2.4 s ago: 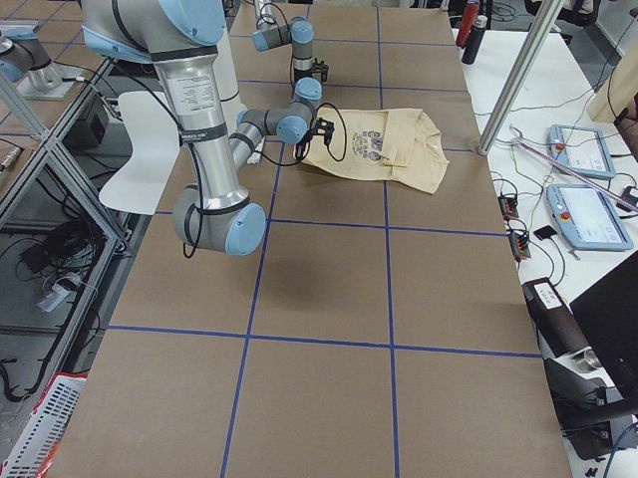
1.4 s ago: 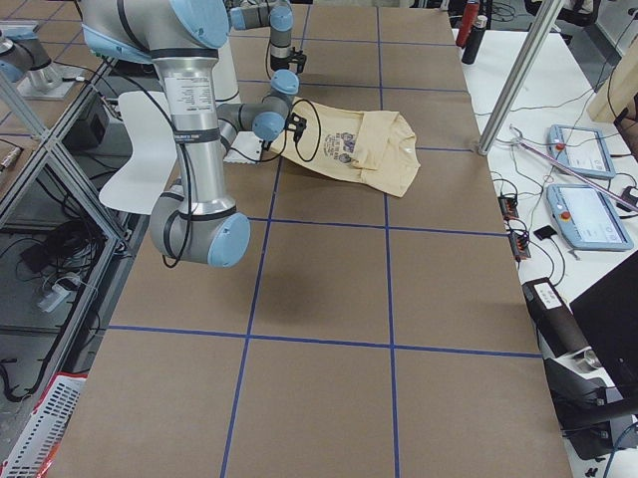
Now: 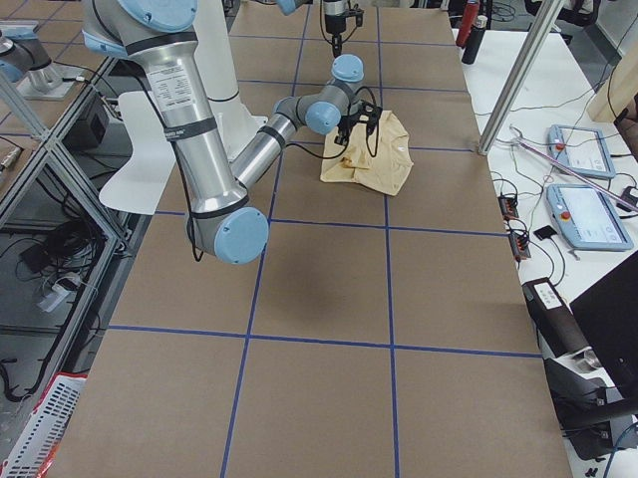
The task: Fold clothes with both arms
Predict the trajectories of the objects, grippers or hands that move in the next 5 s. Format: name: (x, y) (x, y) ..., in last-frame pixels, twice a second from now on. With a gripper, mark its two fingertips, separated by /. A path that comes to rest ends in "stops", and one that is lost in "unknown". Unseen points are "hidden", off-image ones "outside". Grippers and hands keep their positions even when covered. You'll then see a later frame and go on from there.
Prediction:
robot's left gripper: (341, 68)/(341, 69) (361, 71)/(361, 72) (377, 77)/(377, 77) (389, 95)/(389, 95) (392, 102)/(392, 102) (394, 105)/(394, 105) (392, 108)/(392, 108) (392, 104)/(392, 108) (395, 90)/(396, 97) (393, 82)/(394, 89) (392, 80)/(393, 87)
robot's right gripper: (348, 145)/(348, 146) (374, 144)/(374, 144) (395, 145)/(394, 146) (403, 156)/(403, 157) (407, 170)/(406, 171) (405, 172)/(405, 173) (401, 172)/(401, 173) (404, 170)/(401, 178) (402, 151)/(394, 170) (373, 157)/(364, 176) (355, 166)/(347, 185)

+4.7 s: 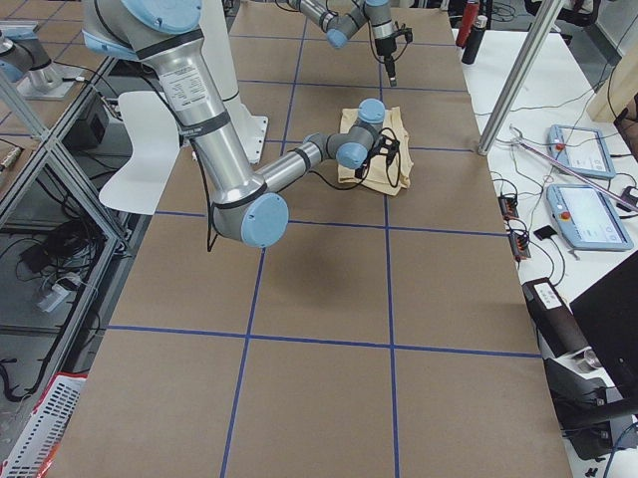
pale yellow T-shirt: (375, 149) (375, 149) (375, 149) (373, 149) (363, 147) (341, 144) (324, 143) stops
robot's left gripper: (392, 81)/(393, 87) (392, 80)/(393, 87) (391, 80)/(393, 87) (391, 81)/(393, 88) (392, 80)/(393, 87) (392, 80)/(393, 87) (392, 80)/(393, 87) (382, 85)/(383, 93) (362, 99)/(362, 107) (354, 104)/(353, 112) (350, 108)/(349, 114)
robot's right gripper: (365, 162)/(356, 181) (353, 166)/(345, 184) (349, 168)/(343, 180) (344, 174)/(343, 174) (323, 156)/(322, 156) (288, 137)/(288, 138) (270, 123)/(269, 126) (310, 115)/(301, 131) (341, 111)/(331, 130) stops

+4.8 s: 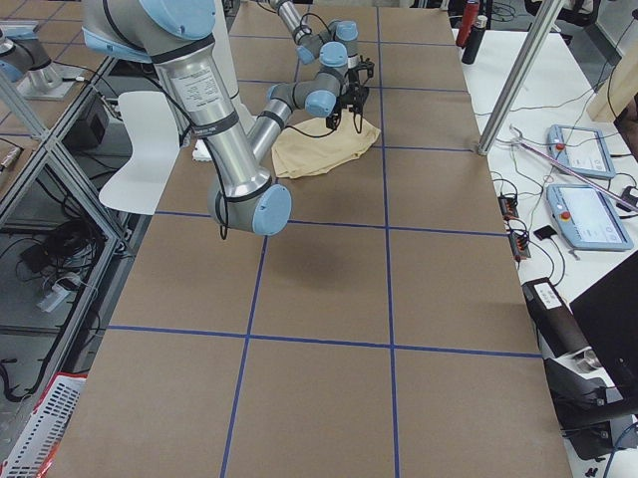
pale yellow T-shirt: (321, 143) (321, 143) (321, 143) (321, 143) (321, 143) (326, 143) (332, 143) (344, 142) (355, 140) (361, 139) (361, 139)
robot's left gripper: (352, 106)/(351, 113) (347, 109)/(346, 116) (345, 109)/(344, 115) (343, 111)/(343, 111) (343, 111)/(343, 112) (357, 115)/(357, 115) (376, 122)/(376, 122) (394, 127)/(394, 127) (406, 123)/(406, 123) (415, 108)/(416, 112) (408, 81)/(408, 88)
robot's right gripper: (344, 110)/(335, 129) (344, 110)/(335, 129) (345, 109)/(335, 129) (345, 110)/(335, 130) (345, 111)/(336, 130) (346, 113)/(336, 132) (346, 118)/(336, 138) (347, 123)/(337, 142) (348, 124)/(338, 143) (347, 127)/(337, 146) (333, 133)/(329, 151)

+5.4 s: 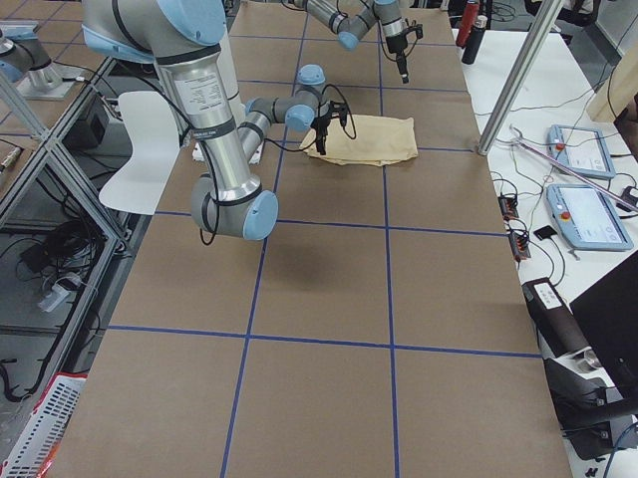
robot's right gripper: (318, 140)/(318, 157) (312, 149)/(313, 161) (314, 153)/(314, 159) (314, 153)/(314, 157) (314, 154)/(314, 155) (314, 154)/(314, 155) (313, 159)/(313, 160) (310, 160)/(310, 161) (316, 151)/(317, 162) (329, 146)/(331, 163) (335, 148)/(339, 164)

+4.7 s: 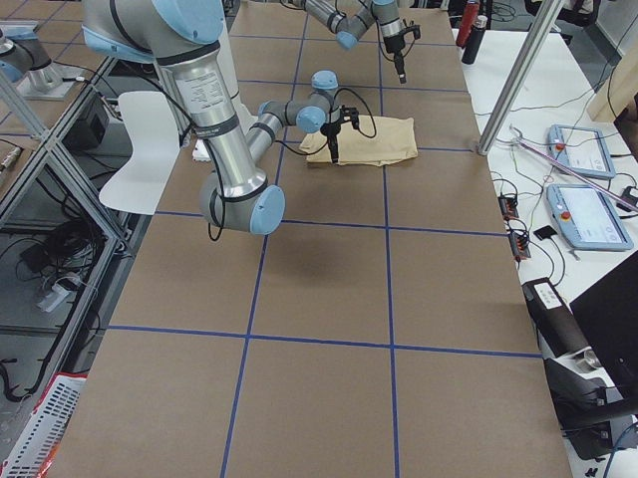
robot's right gripper: (332, 147)/(335, 163) (336, 150)/(340, 165) (336, 155)/(340, 170) (337, 157)/(341, 172) (341, 162)/(344, 176) (345, 165)/(349, 180) (352, 155)/(357, 170) (354, 152)/(360, 167) (349, 154)/(355, 169) (348, 159)/(354, 173) (351, 161)/(357, 175)

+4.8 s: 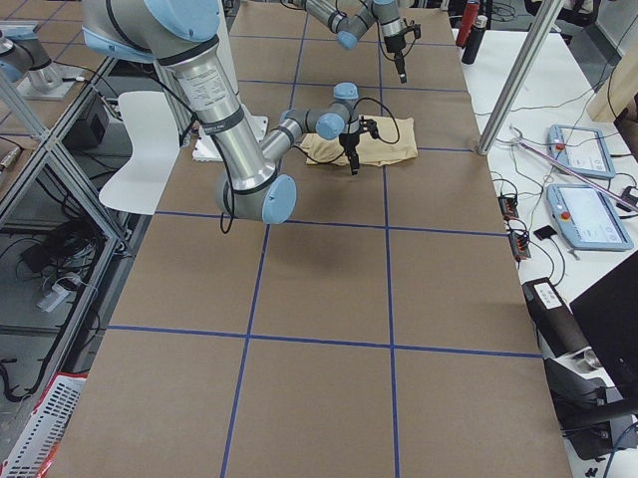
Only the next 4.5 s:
robot's right gripper: (349, 160)/(354, 174) (354, 167)/(360, 182) (364, 172)/(369, 187) (381, 151)/(387, 166) (393, 141)/(400, 155) (394, 147)/(402, 160) (401, 155)/(409, 167) (409, 161)/(417, 174) (419, 167)/(429, 180) (415, 154)/(426, 168)

